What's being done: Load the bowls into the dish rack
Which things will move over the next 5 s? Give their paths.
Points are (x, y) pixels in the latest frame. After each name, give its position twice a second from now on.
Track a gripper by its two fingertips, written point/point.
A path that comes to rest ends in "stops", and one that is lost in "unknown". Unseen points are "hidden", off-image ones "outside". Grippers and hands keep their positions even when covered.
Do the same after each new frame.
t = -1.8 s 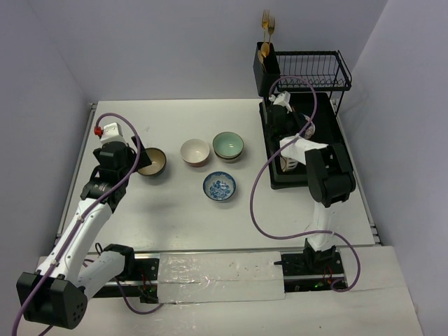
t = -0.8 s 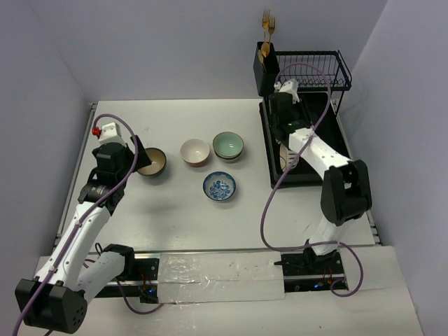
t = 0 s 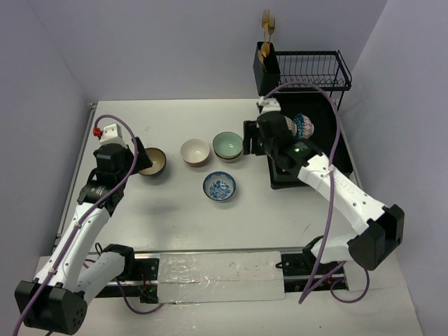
blue and white floral bowl: (219, 186) (219, 186) (219, 186) (218, 184) (242, 161) (291, 140) (309, 145) (310, 150) (312, 151) stops
robot's left gripper: (123, 161)/(147, 153) (123, 161)/(147, 153) (122, 161)/(147, 153) (123, 161)/(147, 153) (123, 161)/(147, 153) (127, 160)/(151, 153) (133, 142)/(158, 136) (131, 146)/(157, 140) stops
robot's right gripper: (244, 143)/(261, 142) (228, 181)/(241, 180) (229, 186)/(235, 185) (230, 183)/(231, 183) (252, 157)/(252, 157) (314, 142)/(314, 142) (326, 145)/(326, 145) (318, 154)/(318, 154) (321, 155)/(321, 155) (323, 155)/(323, 155) (325, 155)/(325, 155)

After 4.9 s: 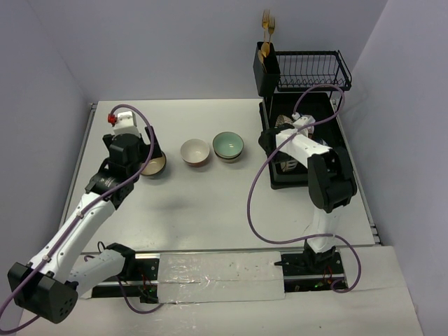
robot's right gripper: (326, 156)/(326, 156) (316, 155)/(316, 155) (312, 155)/(319, 155) (313, 148)/(322, 151) (322, 142)/(332, 148) (307, 113)/(323, 120) (239, 132)/(263, 132) (226, 148)/(243, 151) (234, 144)/(244, 148) (238, 146)/(244, 148) (239, 149)/(244, 151)

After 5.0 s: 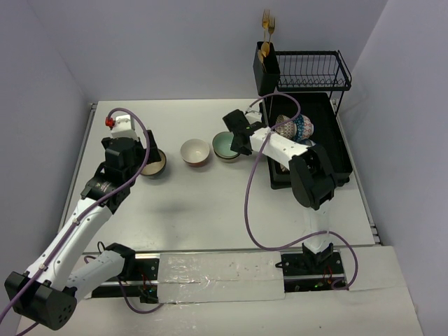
pale green bowl: (228, 145) (228, 145) (230, 140) (237, 130) (309, 123) (336, 121) (338, 122) (342, 124) (339, 124) stops
robot's right gripper: (238, 149)/(244, 151) (240, 149)/(245, 150) (242, 146)/(244, 147) (252, 129)/(254, 130) (329, 128)/(331, 128) (354, 117)/(356, 117) (350, 117)/(352, 117) (350, 124)/(351, 123) (345, 123)/(346, 123) stops

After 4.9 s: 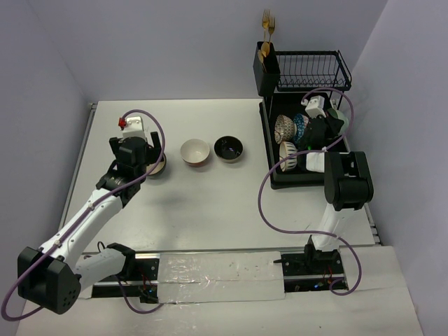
pale green bowl: (336, 123) (336, 123) (334, 124) (330, 124) (325, 125) (321, 127) (321, 127) hidden (321, 127) stops
robot's left gripper: (130, 150)/(156, 146) (133, 148)/(158, 144) (131, 142)/(157, 137) (132, 142)/(158, 137) (133, 137)/(159, 132) (134, 138)/(160, 133) (132, 137)/(158, 132) (129, 142)/(155, 137) (130, 147)/(155, 141) (121, 147)/(148, 140) (116, 147)/(143, 139)
robot's right gripper: (342, 121)/(344, 121) (343, 124)/(344, 124) (342, 123)/(343, 123) (336, 126)/(337, 126) (326, 126)/(327, 125) (323, 127)/(327, 126) (320, 127)/(331, 126) (326, 122)/(341, 122) (270, 107)/(296, 106) (232, 139)/(254, 144) (233, 147)/(247, 154)

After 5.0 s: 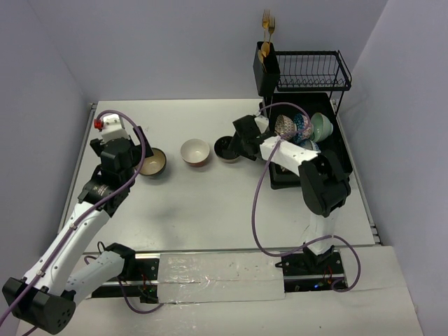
black bowl with tan outside: (228, 149) (228, 149) (228, 149) (247, 135) (295, 138) (336, 146) (339, 146) (338, 150) (337, 153) (335, 154) (333, 154)
robot's left gripper: (116, 147)/(143, 139) (116, 147)/(143, 139) (116, 147)/(143, 139) (116, 147)/(143, 139) (119, 147)/(146, 139) (135, 136)/(160, 130) (137, 136)/(163, 131) (132, 133)/(159, 128) stops
robot's right gripper: (233, 147)/(247, 154) (238, 149)/(245, 152) (241, 150)/(243, 151) (253, 146)/(253, 146) (329, 138)/(329, 138) (353, 153)/(353, 153) (350, 149)/(350, 149) (349, 154)/(349, 154) (347, 155)/(347, 155) (341, 154)/(342, 155) (337, 153)/(339, 154)

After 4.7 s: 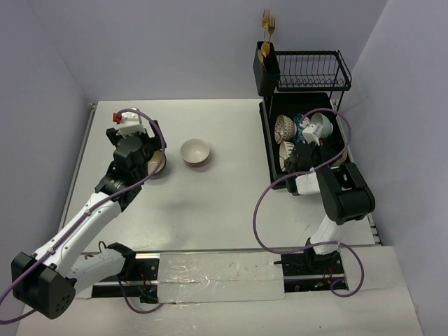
black bowl with tan outside: (334, 154) (334, 154) (338, 154) hidden (337, 158) (337, 158) (337, 157) (337, 151) (338, 143) (339, 142) (336, 149)
robot's right gripper: (339, 154)/(341, 155) (337, 153)/(339, 154) (334, 149)/(342, 152) (340, 150)/(354, 160) (343, 160)/(352, 172) (346, 160)/(352, 167) (349, 165)/(351, 167) (361, 156)/(362, 157) (355, 140)/(357, 140) (349, 138)/(351, 138) (344, 143)/(346, 143)

